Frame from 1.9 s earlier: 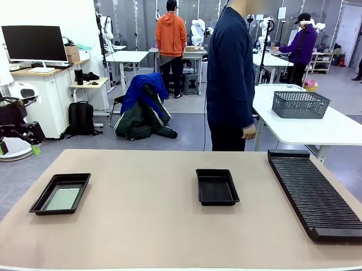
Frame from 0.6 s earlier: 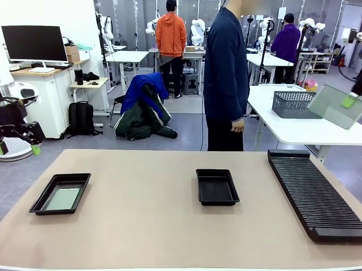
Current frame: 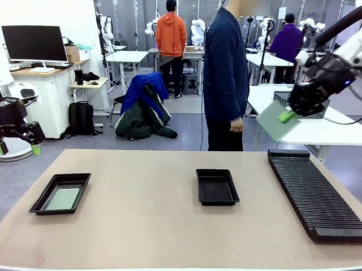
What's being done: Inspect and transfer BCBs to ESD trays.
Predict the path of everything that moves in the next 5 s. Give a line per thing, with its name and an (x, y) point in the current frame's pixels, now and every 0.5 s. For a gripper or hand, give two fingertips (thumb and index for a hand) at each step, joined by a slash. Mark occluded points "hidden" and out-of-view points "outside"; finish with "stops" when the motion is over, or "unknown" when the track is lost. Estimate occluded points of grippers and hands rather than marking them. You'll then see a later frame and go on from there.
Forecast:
pale green circuit board: (277, 121) (246, 132) (227, 146) (218, 164) (212, 176) (212, 181) (213, 185) (214, 185) (214, 185) (215, 185) (218, 186)
human hand: (243, 128)/(240, 131) (244, 129)/(241, 132) (247, 131)/(244, 134) (251, 133)/(248, 136) (253, 135)/(250, 139) (253, 137)/(250, 141) stops
robot's right gripper: (286, 121)/(285, 120) (246, 132)/(245, 132) (227, 146)/(227, 146) (218, 168)/(218, 167) (214, 179)/(214, 179) (214, 184)/(214, 183) (215, 187)/(214, 186) (216, 186)/(216, 186) (216, 186)/(216, 186) (217, 188)/(215, 185) (224, 187)/(216, 176)

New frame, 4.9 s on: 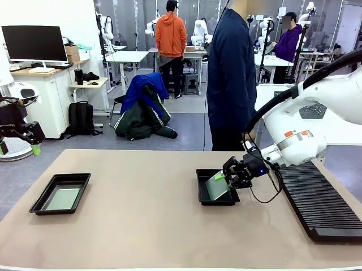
human hand: (255, 137)/(252, 141) (255, 137)/(252, 141) (255, 137)/(252, 141) (255, 137)/(252, 141) (252, 135)/(250, 138) (250, 133)/(247, 136) (249, 132)/(246, 135) (251, 134)/(248, 137) (254, 136)/(251, 140) stops
robot's left gripper: (36, 154)/(7, 153) (36, 154)/(7, 153) (36, 154)/(7, 153) (36, 154)/(7, 153) (36, 154)/(7, 153) (36, 154)/(7, 153) (36, 154)/(7, 153) (36, 154)/(7, 153) (36, 154)/(7, 153) (37, 154)/(8, 153) (85, 137)/(57, 135)
robot's right gripper: (222, 187)/(215, 178) (231, 187)/(217, 172) (237, 184)/(218, 172) (247, 179)/(225, 170) (247, 178)/(225, 169) (247, 178)/(225, 169) (247, 178)/(225, 169) (247, 178)/(225, 169) (247, 178)/(225, 169) (248, 178)/(225, 169) (278, 178)/(258, 164)

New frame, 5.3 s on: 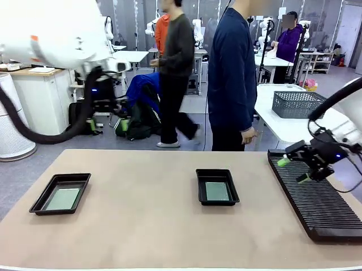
human hand: (258, 135)/(251, 142) (256, 138)/(252, 144) (255, 140)/(251, 147) (257, 141)/(253, 148) (258, 142)/(255, 148) (260, 143)/(257, 147) (261, 142)/(258, 147) (260, 141)/(258, 147) (257, 140)/(254, 145) (254, 139)/(250, 144) (252, 136)/(248, 141)
robot's left gripper: (124, 129)/(97, 128) (171, 138)/(145, 138) (201, 151)/(177, 153) (211, 165)/(188, 166) (212, 175)/(189, 176) (211, 181)/(188, 182) (208, 182)/(187, 183) (205, 184)/(190, 185) (201, 184)/(194, 185) (198, 184)/(198, 184) (199, 184)/(198, 184)
robot's right gripper: (297, 181)/(280, 166) (314, 182)/(299, 167) (319, 185)/(304, 169) stops

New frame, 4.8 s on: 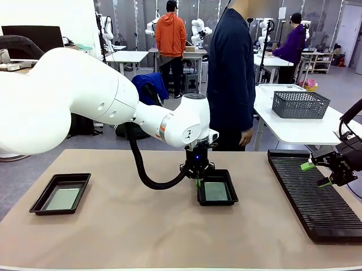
pale green circuit board: (215, 191) (216, 191) (216, 190) (213, 188) (204, 188) (186, 190) (162, 190) (137, 197) (118, 199) (113, 201) (113, 202)
black plastic tray: (216, 187) (216, 187) (216, 186) (214, 184) (204, 184) (183, 184) (158, 184) (132, 190) (114, 193) (108, 195) (108, 196)
human hand: (252, 138)/(248, 143) (253, 133)/(250, 137) (254, 132)/(250, 136) (254, 133)/(249, 137) (253, 129)/(247, 134) (249, 125)/(244, 130) (251, 123)/(248, 126) (250, 123)/(247, 126) (252, 125)/(250, 134) (251, 129)/(248, 137) (252, 132)/(248, 139)
robot's left gripper: (198, 184)/(198, 184) (199, 183)/(199, 183) (199, 183)/(199, 183) (197, 180)/(197, 181) (190, 180)/(190, 180) (170, 176)/(169, 176) (144, 176)/(144, 176) (118, 184)/(117, 184) (99, 187)/(99, 187) (93, 190)/(93, 190) (94, 190)/(94, 190)

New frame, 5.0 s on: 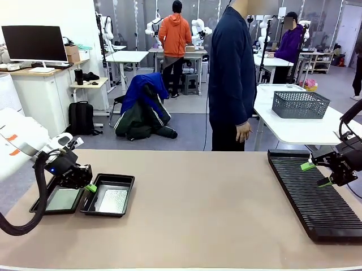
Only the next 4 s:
human hand: (252, 132)/(248, 139) (252, 135)/(249, 142) (253, 139)/(250, 146) (253, 139)/(250, 145) (254, 139)/(250, 144) (253, 139)/(250, 144) (249, 140)/(246, 145) stops
robot's left gripper: (94, 190)/(94, 190) (97, 189)/(92, 191) (102, 180)/(89, 186) (101, 172)/(77, 177) (93, 166)/(65, 168) (91, 163)/(62, 164) stops

